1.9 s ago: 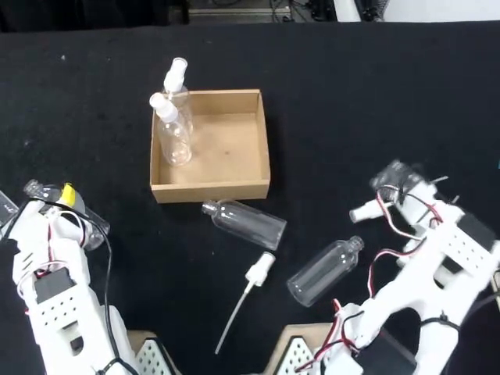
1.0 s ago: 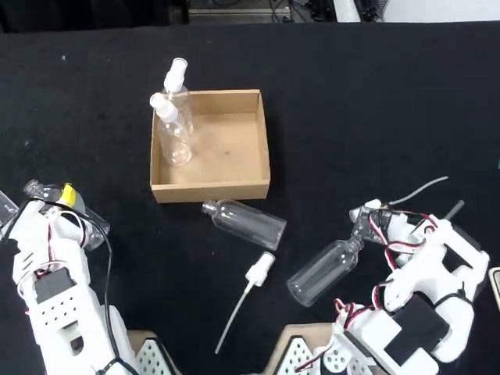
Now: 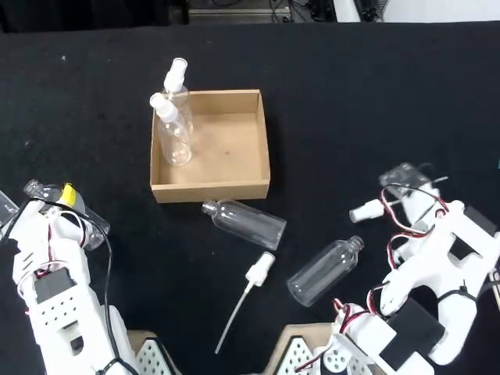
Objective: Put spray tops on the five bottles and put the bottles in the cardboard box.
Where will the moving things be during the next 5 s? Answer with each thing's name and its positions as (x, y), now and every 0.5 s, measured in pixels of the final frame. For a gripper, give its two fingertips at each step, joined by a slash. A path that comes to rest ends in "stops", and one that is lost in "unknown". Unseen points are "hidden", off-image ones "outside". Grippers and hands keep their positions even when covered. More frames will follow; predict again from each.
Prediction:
clear plastic bottle: (69, 214) (69, 214) (69, 214) (69, 214) (69, 214) (73, 207) (91, 193) (113, 178) (117, 165) (164, 167) (176, 169)
white spray top with tube: (420, 237) (420, 237) hidden hidden (439, 216) (383, 184) (290, 136) (249, 80) (243, 69) (236, 67) (209, 68)
left gripper: (43, 213)/(68, 184) (43, 213)/(68, 184) (43, 213)/(68, 184) (43, 213)/(68, 184) (42, 213)/(67, 184) (49, 202)/(80, 180) (70, 186)/(109, 173) (93, 167)/(134, 161) (96, 150)/(138, 145) (147, 147)/(188, 152) (161, 150)/(201, 160)
right gripper: (403, 239)/(425, 254) (405, 244)/(418, 260) (419, 240)/(434, 256) (431, 239)/(446, 254) (434, 222)/(451, 227) (375, 185)/(398, 181) (273, 136)/(304, 130) (226, 74)/(264, 67) (219, 60)/(259, 53) (212, 57)/(252, 51) (185, 59)/(225, 51)

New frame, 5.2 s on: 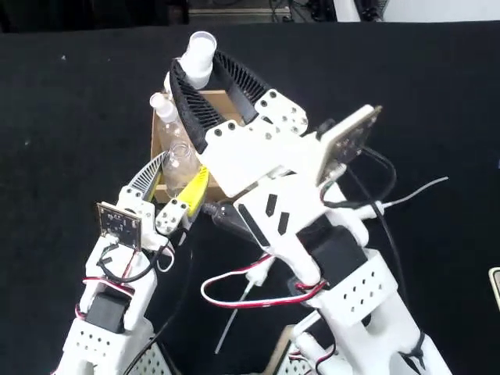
clear plastic bottle: (181, 170) (181, 170) (181, 170) (181, 170) (161, 166) (86, 161) hidden hidden hidden hidden hidden
white spray top with tube: (198, 69) (185, 85) (171, 107) (179, 131) (159, 138) (74, 137) hidden hidden hidden hidden hidden
left gripper: (166, 152)/(206, 163) (166, 152)/(206, 163) (166, 152)/(206, 163) (166, 152)/(206, 163) (143, 145)/(186, 153) (60, 144)/(104, 136) (0, 177)/(16, 152) (0, 214)/(0, 184) (0, 230)/(0, 199) (0, 230)/(0, 196) (0, 227)/(0, 192)
right gripper: (174, 60)/(214, 51) (164, 79)/(200, 68) (149, 104)/(182, 87) (179, 112)/(206, 97) (248, 135)/(270, 127) (300, 157)/(321, 157) stops

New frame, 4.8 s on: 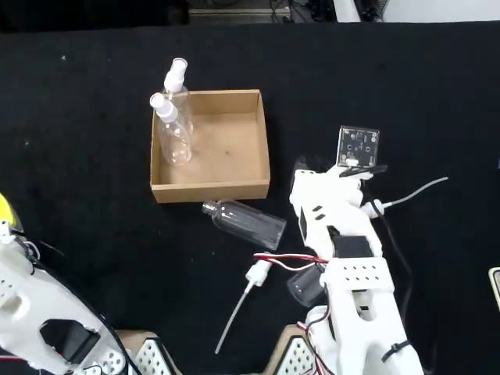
clear plastic bottle: hidden hidden hidden hidden (16, 192) (77, 170) (137, 147) (164, 145) (168, 146) (168, 152) (169, 155)
white spray top with tube: hidden hidden hidden hidden (2, 175) (65, 148) (128, 120) (156, 119) (162, 120) (162, 128) (163, 130)
left gripper: (0, 228)/(0, 191) (0, 227)/(0, 194) (0, 227)/(0, 194) (0, 231)/(0, 205) (0, 186)/(16, 158) (56, 153)/(86, 139) (112, 120)/(156, 120) (142, 116)/(183, 120) (149, 117)/(187, 120) (149, 127)/(187, 129) (151, 130)/(187, 132)

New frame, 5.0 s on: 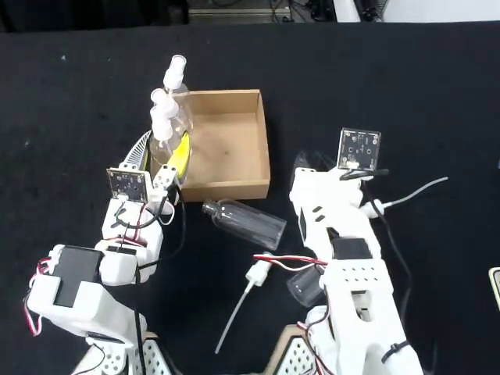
clear plastic bottle: (169, 155) (173, 162) stops
white spray top with tube: (163, 130) (164, 144) stops
clear plastic bottle: (246, 223) (246, 223) (246, 223) (246, 223) (246, 223) (246, 223) (246, 223) (244, 225) (243, 233) hidden (252, 230)
left gripper: (151, 130)/(187, 132) (150, 133)/(199, 134) (144, 144)/(193, 145) (138, 155)/(186, 156) (131, 165)/(179, 166) (116, 174)/(166, 175) (101, 184)/(153, 183) (95, 187)/(148, 186) (94, 188)/(147, 186) (86, 188)/(138, 185) (83, 188)/(135, 185)
right gripper: (301, 153)/(318, 153) (301, 153)/(318, 153) (301, 153)/(318, 153) (301, 153)/(318, 153) (296, 160)/(314, 157) (274, 192)/(292, 178) (252, 225)/(271, 199) (243, 241)/(260, 211) (242, 251)/(259, 222) (244, 256)/(262, 228) (247, 253)/(266, 224)

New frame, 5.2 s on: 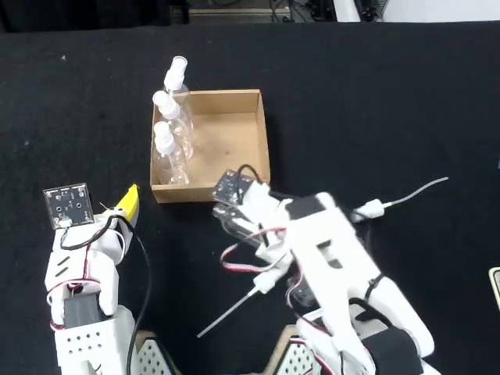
clear plastic bottle: (252, 230) (332, 203) (369, 229) (407, 254) (438, 272) (446, 256) (455, 240) (469, 235) (484, 233) (482, 237) (481, 237)
left gripper: (83, 188)/(135, 185) (83, 188)/(135, 185) (83, 188)/(135, 185) (83, 188)/(135, 185) (84, 189)/(136, 186) (88, 192)/(139, 192) (92, 195)/(143, 198) (147, 211)/(184, 227) (214, 229)/(235, 262) (245, 254)/(266, 276) (257, 264)/(279, 286)
right gripper: (249, 249)/(268, 220) (330, 223)/(351, 195) (362, 241)/(387, 219) (394, 259)/(424, 244) (421, 270)/(455, 260) (429, 255)/(464, 245) (437, 240)/(473, 229) (450, 230)/(486, 225) (465, 223)/(498, 223) (462, 228)/(498, 229) (462, 229)/(498, 230)

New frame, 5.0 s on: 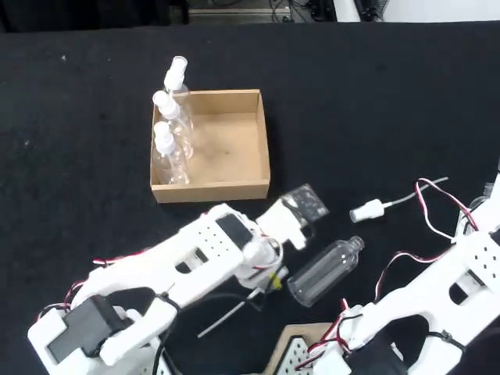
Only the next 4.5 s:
clear plastic bottle: (481, 237) (481, 237) (481, 237) (481, 237) (481, 237) (479, 239) (474, 242) (472, 242) (465, 241) (465, 241)
white spray top with tube: (252, 295) (252, 295) hidden hidden (237, 283) (237, 281) (239, 279) hidden hidden (231, 281)
left gripper: (257, 264)/(279, 286) (261, 270)/(284, 293) (261, 273)/(273, 287) (244, 268)/(260, 293) (246, 266)/(262, 300) (253, 267)/(269, 298) (256, 267)/(271, 293) (257, 268)/(269, 283) (246, 263)/(258, 278) (236, 271)/(248, 296)
right gripper: (462, 229)/(498, 230) (462, 229)/(498, 230) (462, 229)/(498, 230) (462, 229)/(498, 230) (462, 229)/(498, 230) (460, 230)/(498, 232) (456, 232)/(495, 235) (454, 232)/(492, 236) (448, 230)/(486, 234) (448, 230)/(486, 234)

